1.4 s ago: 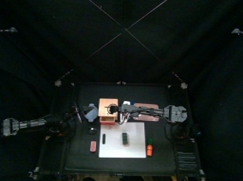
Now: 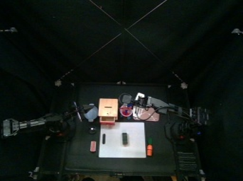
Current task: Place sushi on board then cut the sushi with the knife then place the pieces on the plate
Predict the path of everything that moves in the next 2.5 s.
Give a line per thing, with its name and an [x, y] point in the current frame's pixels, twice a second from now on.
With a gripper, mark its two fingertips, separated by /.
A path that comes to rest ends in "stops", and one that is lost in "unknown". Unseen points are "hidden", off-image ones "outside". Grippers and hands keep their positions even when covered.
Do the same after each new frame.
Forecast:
red plastic knife: [128, 109] [127, 118] [127, 123] [126, 125] stops
left gripper: [93, 107]/[93, 107] [94, 107]/[95, 108] [98, 113]/[98, 115] [105, 124]/[103, 129] [110, 125]/[110, 130] [116, 126]/[116, 130]
right gripper: [131, 108]/[131, 110] [133, 117]/[133, 119] [134, 122]/[134, 124] [132, 124]/[132, 126] stops

